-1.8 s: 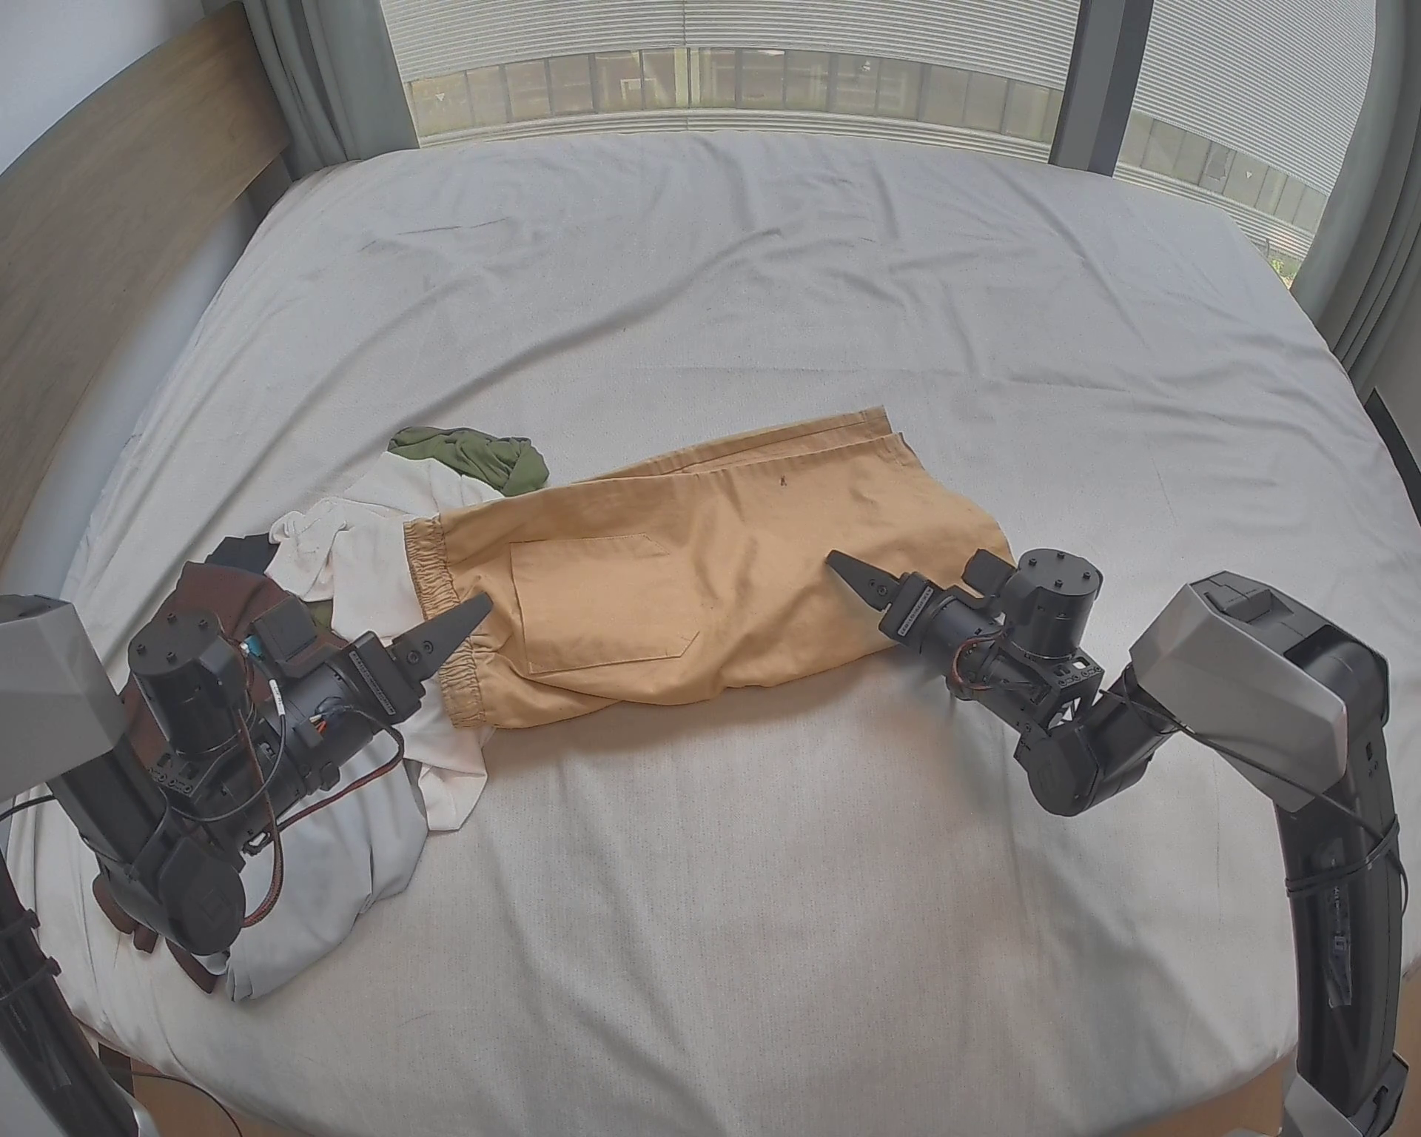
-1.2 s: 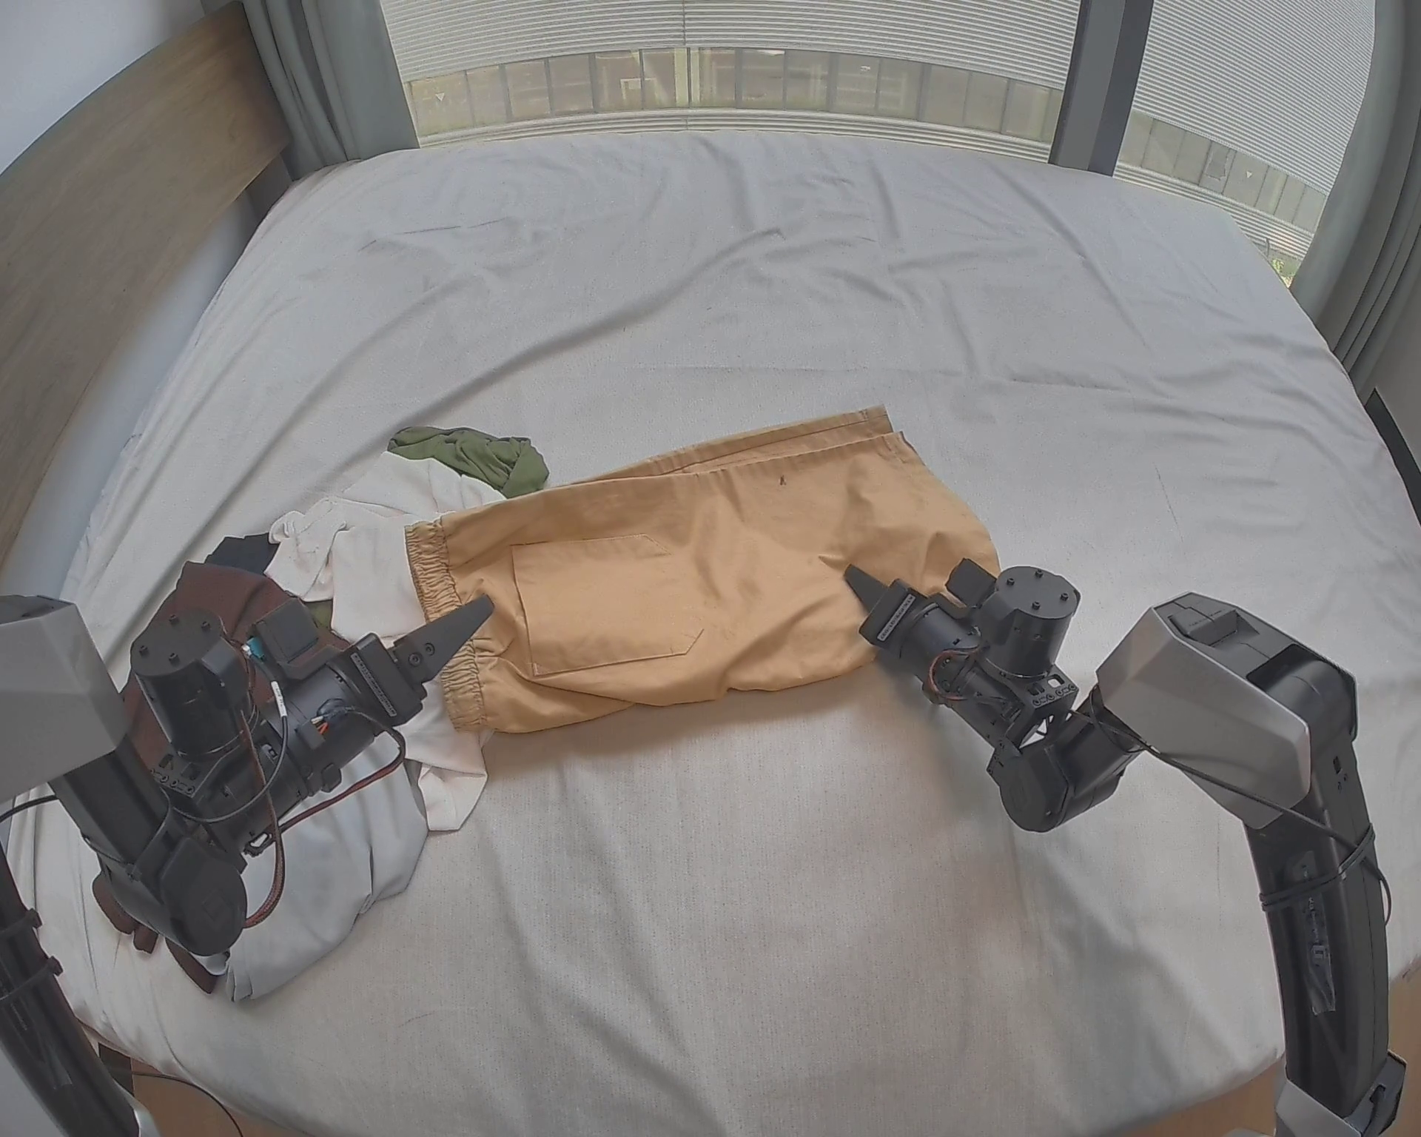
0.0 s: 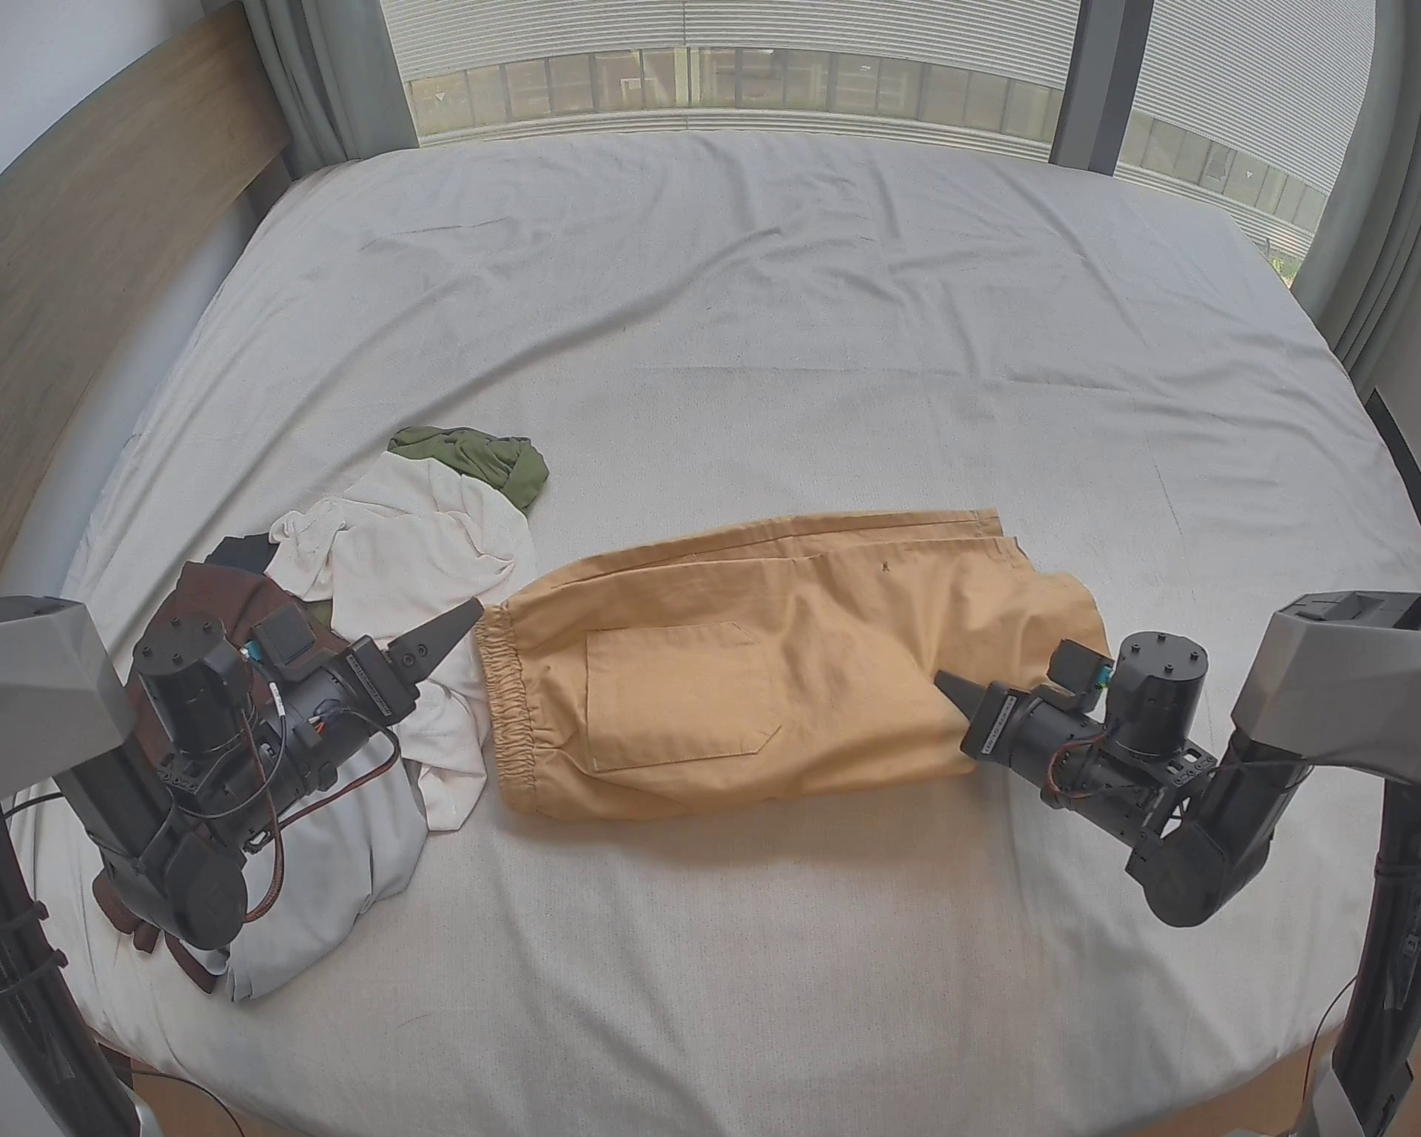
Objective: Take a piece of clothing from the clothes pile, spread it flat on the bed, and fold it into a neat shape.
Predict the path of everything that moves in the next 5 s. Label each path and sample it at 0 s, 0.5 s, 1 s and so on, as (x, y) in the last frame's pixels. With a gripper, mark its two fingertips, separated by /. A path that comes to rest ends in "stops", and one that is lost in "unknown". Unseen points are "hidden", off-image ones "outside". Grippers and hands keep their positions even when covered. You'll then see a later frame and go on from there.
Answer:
tan shorts: (791, 664) (824, 699) stops
robot's left gripper: (415, 640)/(475, 607) (429, 661)/(490, 630) (453, 695)/(516, 666) stops
robot's right gripper: (940, 670)/(946, 671) (978, 716)/(984, 717) (947, 766)/(1000, 768) (845, 955)/(913, 918) (808, 877)/(865, 828) (982, 559)/(1030, 574) (1030, 543)/(1078, 562) (1014, 560)/(1063, 578) (996, 561)/(1045, 578) (1003, 554)/(1052, 572) (1016, 559)/(1035, 566)

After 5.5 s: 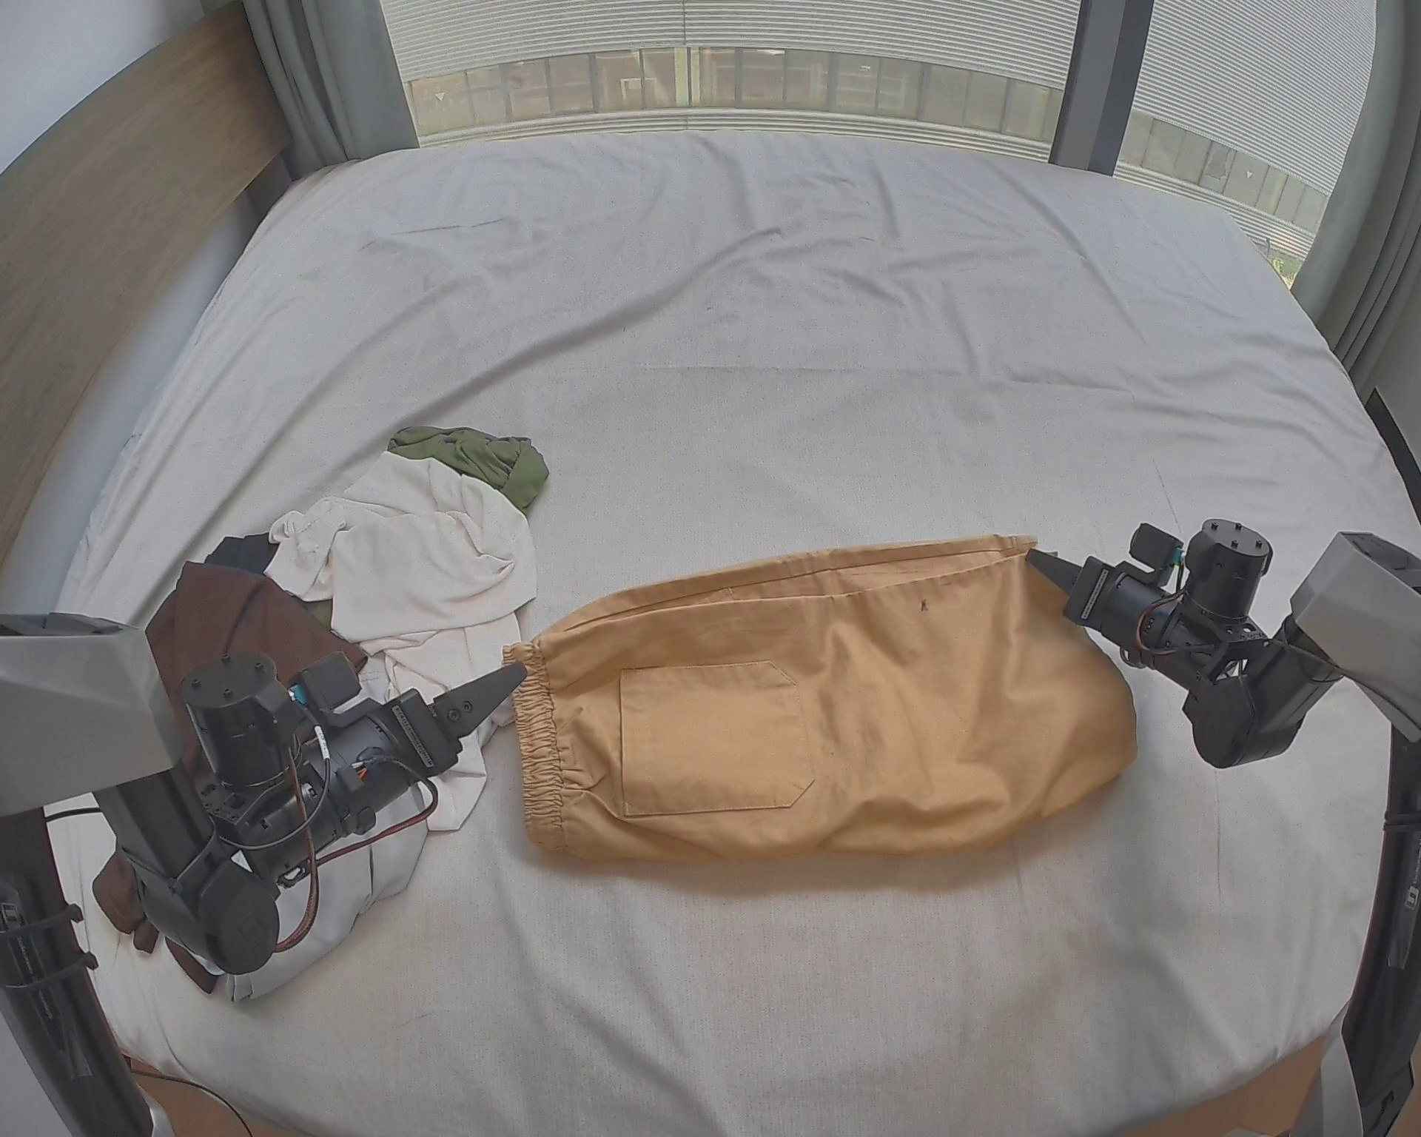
tan shorts: (824, 702) (826, 694) (822, 689) (821, 690) (821, 693) (821, 693) (821, 693) (821, 693) (811, 698) (748, 715) (717, 717)
robot's left gripper: (456, 698)/(519, 669) (456, 700)/(520, 671) (457, 702)/(521, 673) (459, 704)/(523, 676) (490, 745)/(557, 720) (522, 773)/(591, 750) (551, 757)/(608, 715) (580, 742)/(635, 699) (580, 743)/(590, 735) (494, 732)/(503, 725) (468, 712)/(476, 704)
robot's right gripper: (1033, 550)/(1036, 552) (1038, 500)/(1041, 501) (1029, 485)/(1031, 487) (1023, 485)/(1043, 493) (1003, 497)/(1058, 514) (964, 522)/(1021, 530) (967, 531)/(1024, 537) (967, 535)/(1023, 540) (958, 559)/(1015, 563) (934, 592)/(992, 593) (916, 609)/(975, 607)

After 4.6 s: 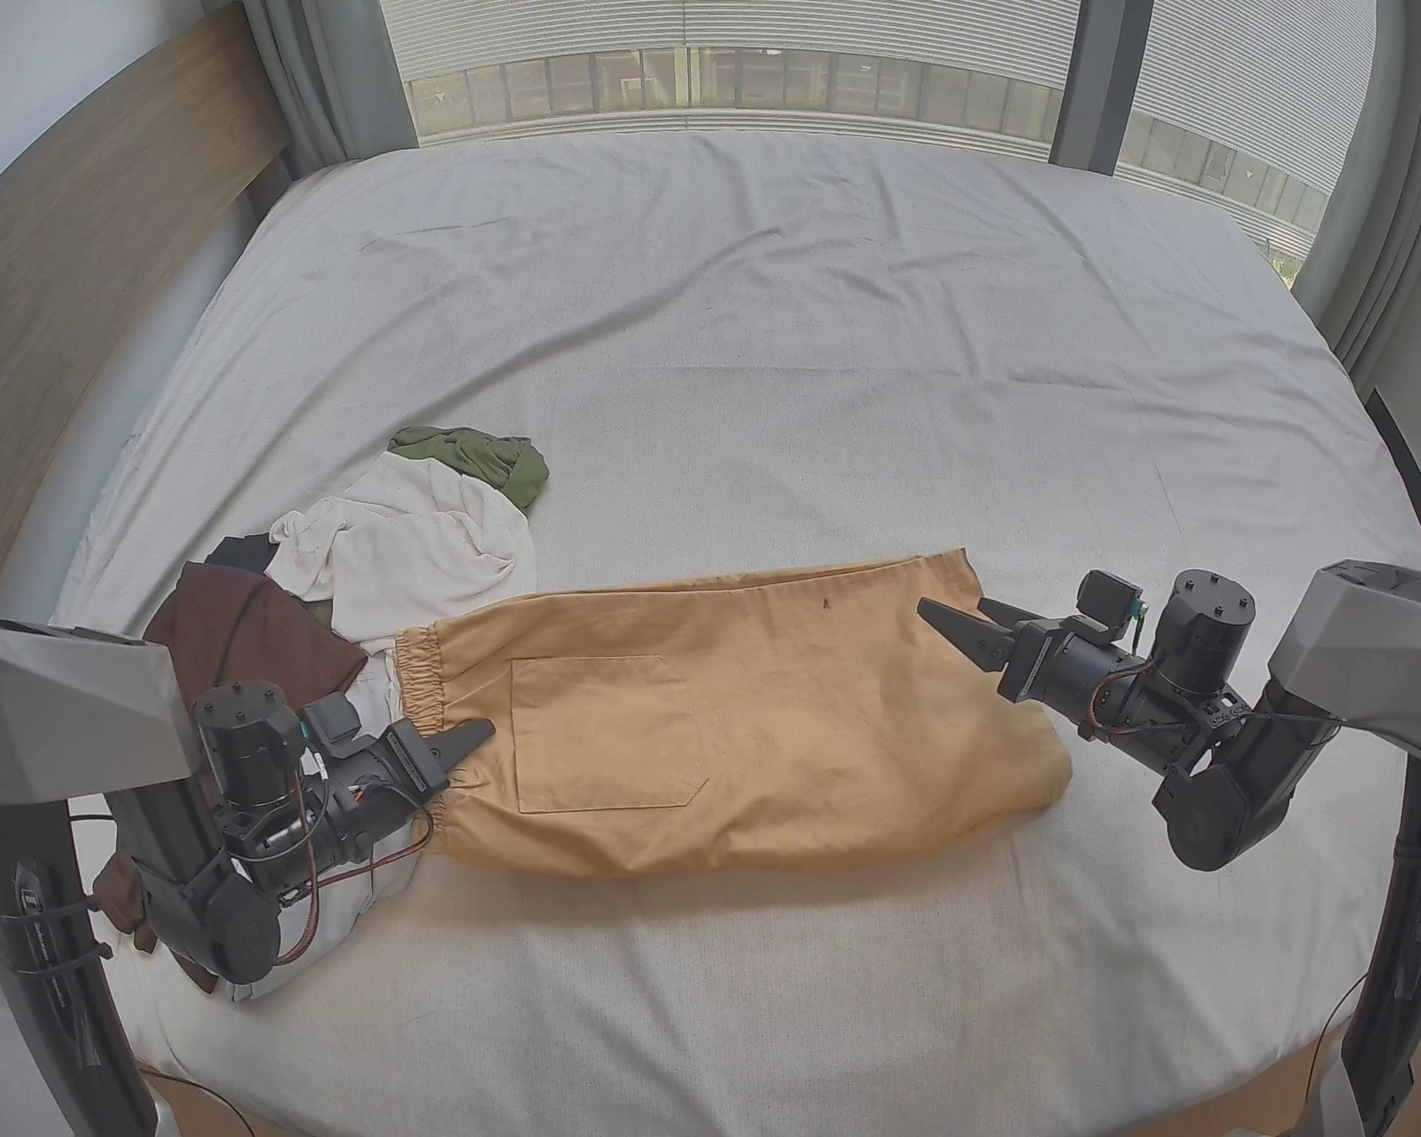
tan shorts: (733, 719) (729, 716) (785, 708) (822, 707) (840, 699) (858, 694) (867, 697) (868, 705) stops
robot's left gripper: (479, 733)/(488, 725) (499, 707)/(508, 699) (633, 667)/(644, 662) (727, 645)/(739, 640) (800, 614)/(814, 608) (873, 592)/(887, 586) (908, 618)/(923, 612) (890, 627)/(944, 607) (876, 632)/(963, 599) (821, 655)/(910, 627) (668, 660)/(751, 633)
robot's right gripper: (927, 597)/(986, 597) (915, 614)/(974, 611) (926, 600)/(984, 598) (951, 569)/(1008, 570) (980, 542)/(1035, 545) (1002, 521)/(1056, 528) (1014, 513)/(1068, 521) (1013, 514)/(1067, 523) (1012, 519)/(1065, 528) (1006, 531)/(1060, 539) (982, 565)/(1038, 572)

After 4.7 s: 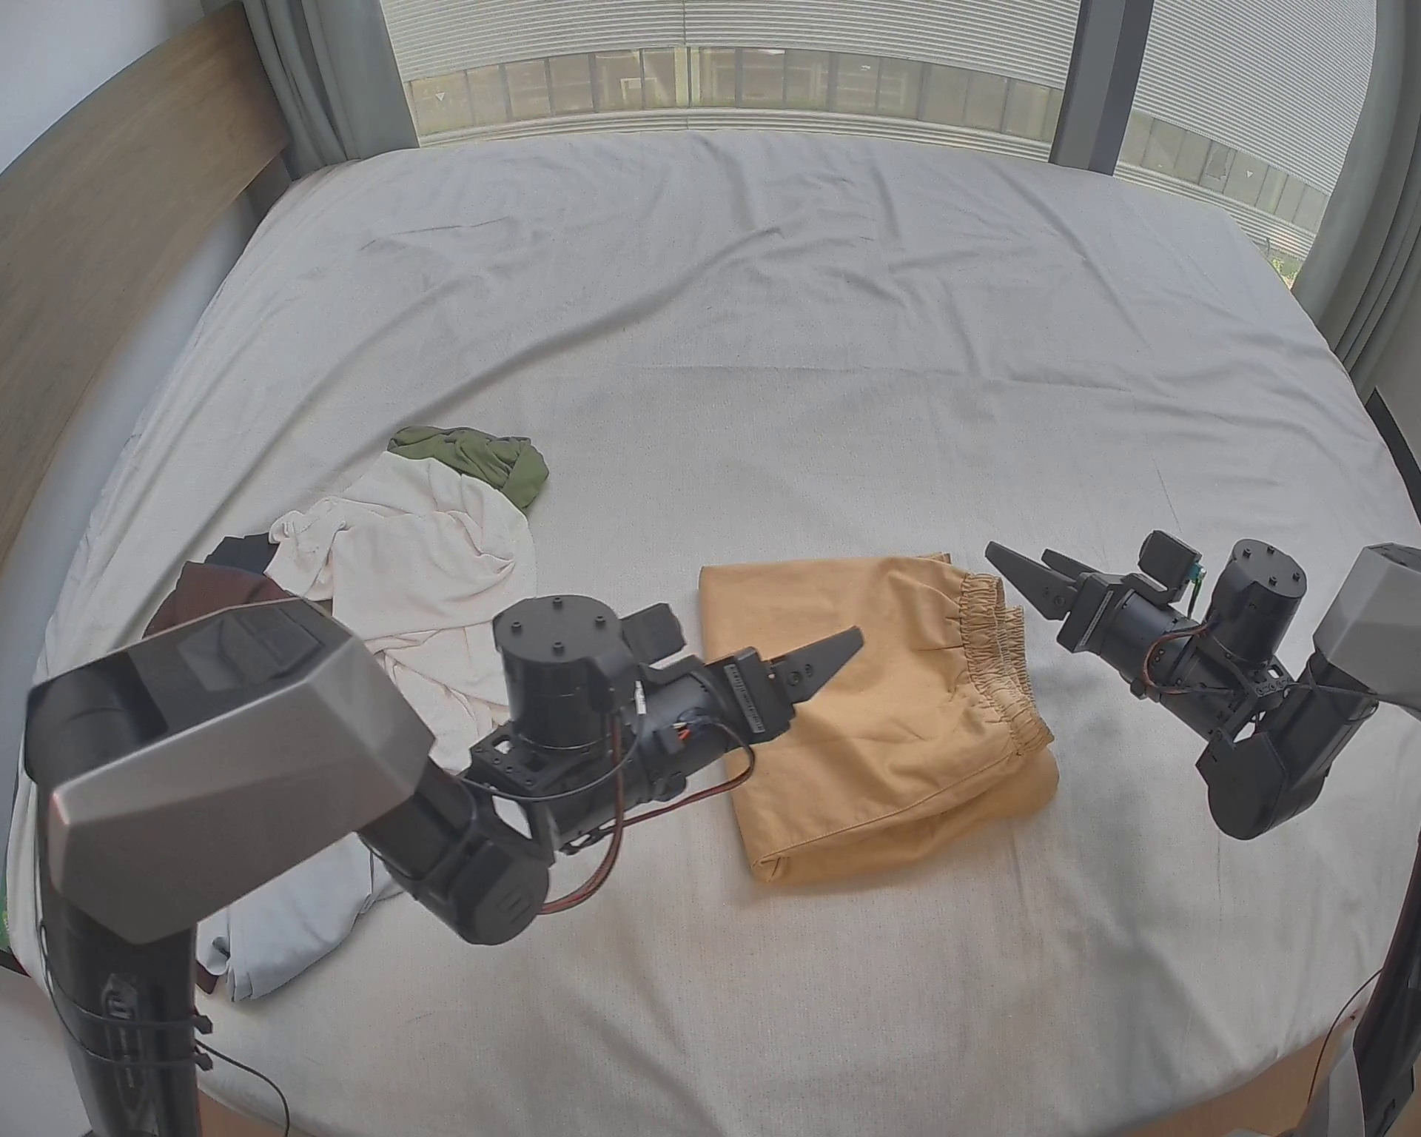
tan shorts: (868, 713) (868, 713) (868, 713) (868, 713) (868, 713) (868, 713) (868, 714) (866, 717) (847, 684) (828, 626) (801, 508)
robot's left gripper: (769, 661)/(857, 633) (592, 663)/(666, 645) (511, 689)/(578, 699) (508, 722)/(576, 738) (514, 736)/(582, 752) (515, 741)/(583, 756) (516, 742)/(584, 758) (516, 743)/(584, 759) (514, 750)/(582, 766) (491, 737)/(561, 759) (489, 735)/(559, 757)
robot's right gripper: (995, 542)/(1050, 549) (977, 593)/(1034, 601) (992, 639)/(1050, 651) (998, 695)/(1057, 709) (973, 738)/(1029, 752) (927, 770)/(980, 791) (896, 753)/(947, 774) (907, 776)/(917, 780) (886, 678)/(895, 682) (875, 580)/(882, 584) (839, 441)/(847, 450)

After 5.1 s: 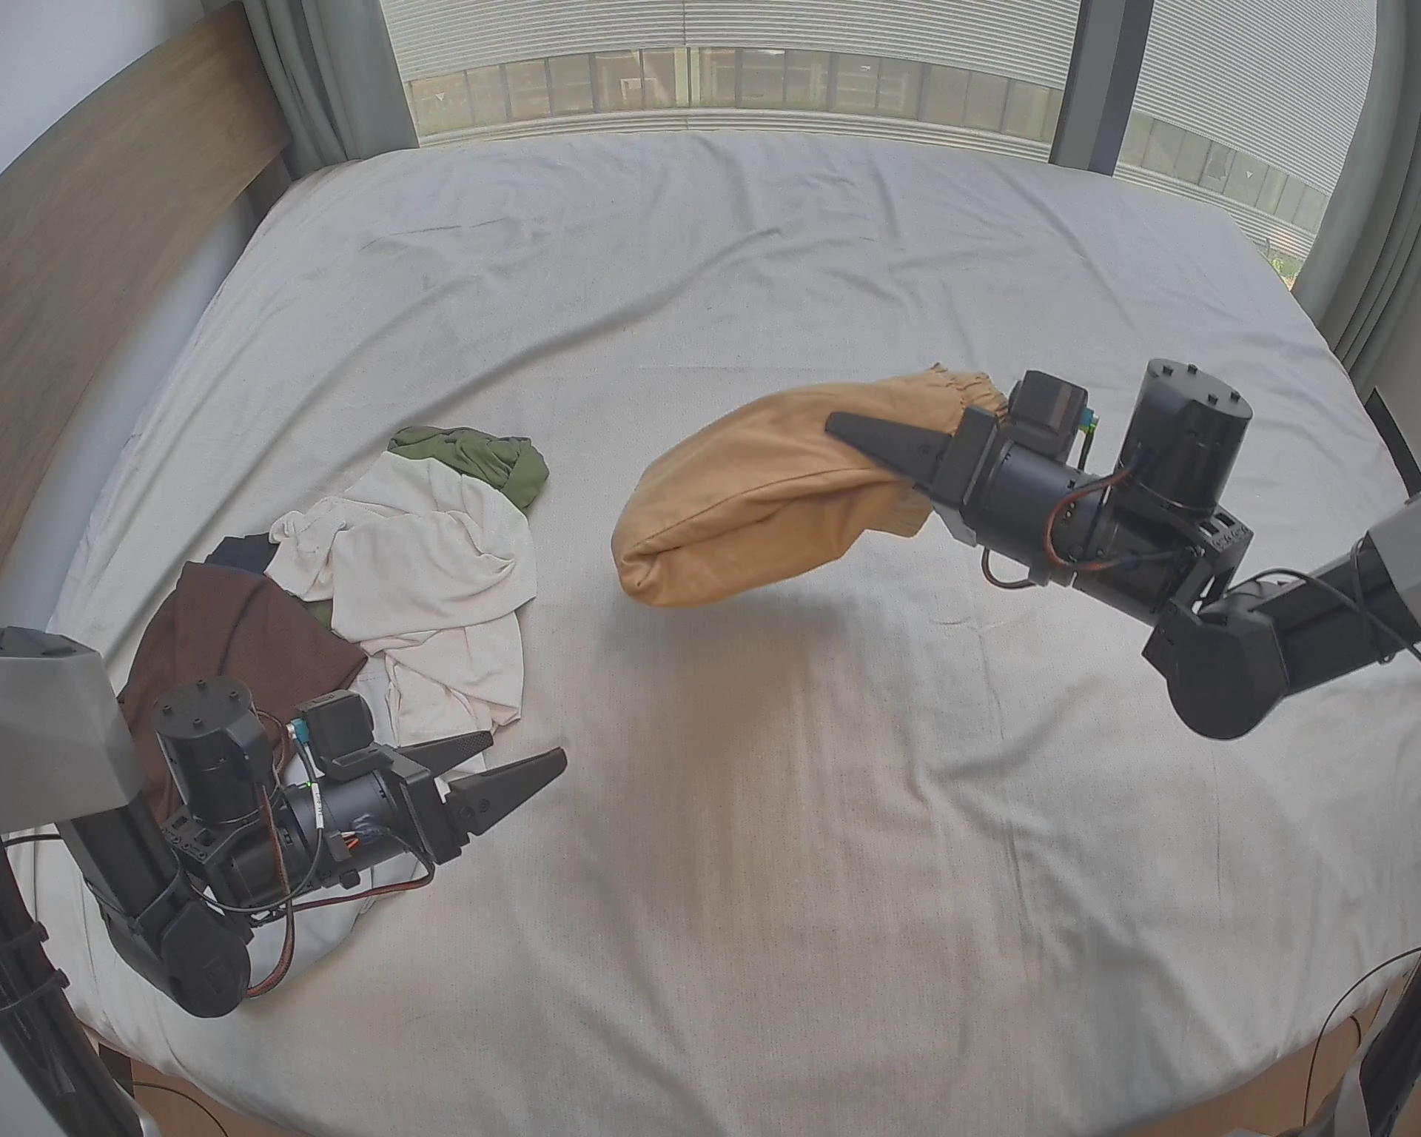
tan shorts: (795, 482) (789, 424) (783, 367) (775, 442) (772, 509) (775, 515) stops
robot's left gripper: (489, 735)/(559, 758) (489, 736)/(559, 758) (490, 739)/(560, 761) (489, 743)/(559, 764) (482, 739)/(551, 760) (477, 733)/(545, 753) (474, 729)/(541, 746) (469, 729)/(535, 745) (469, 730)/(535, 746) (468, 727)/(534, 744) (453, 674)/(502, 682)
robot's right gripper: (833, 413)/(841, 423) (798, 357)/(808, 367) (804, 304)/(813, 313) (798, 401)/(807, 407) (800, 540)/(810, 543) (794, 632)/(855, 642) (749, 579)/(811, 583) (786, 513)/(839, 532) (791, 561)/(844, 577) (792, 583)/(849, 595) (819, 543)/(879, 552)

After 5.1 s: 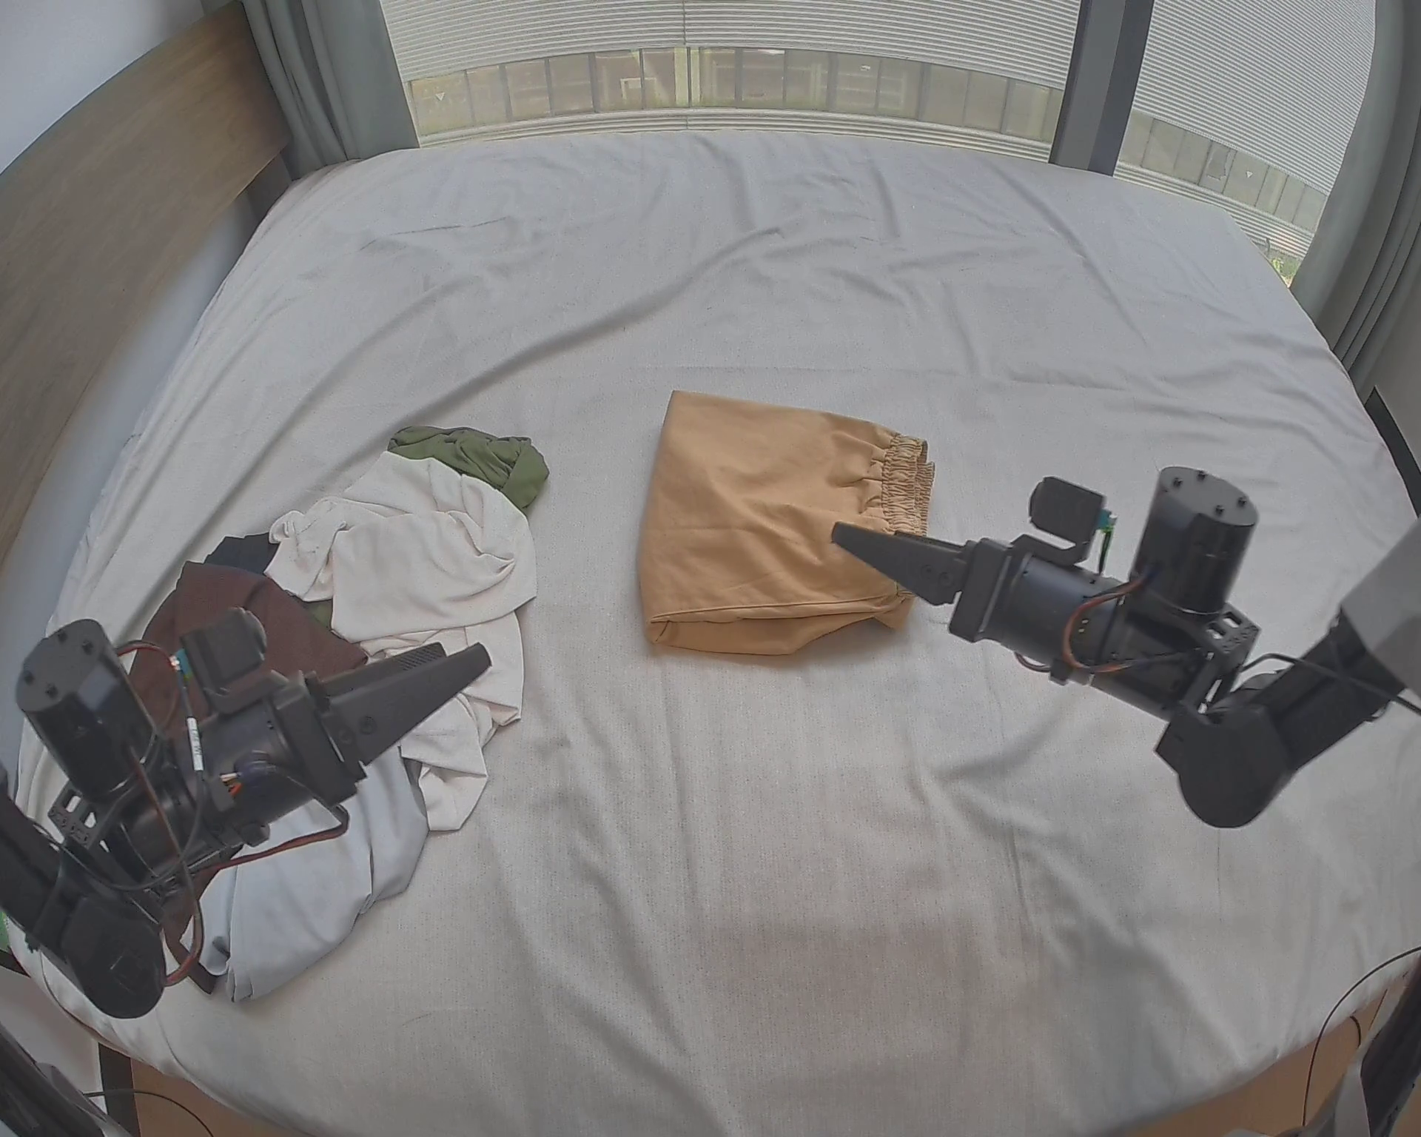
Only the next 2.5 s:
robot's left gripper: (439, 650)/(481, 658) (319, 612)/(314, 663) (234, 761)/(197, 876) (193, 912)/(170, 1053) (119, 991)/outside (85, 930)/(170, 1049)
robot's right gripper: (838, 524)/(898, 531) (1090, 532)/(1111, 517) (1324, 736)/(1312, 670) (1366, 911)/(1380, 825) (1363, 948)/(1413, 872) (1370, 919)/outside

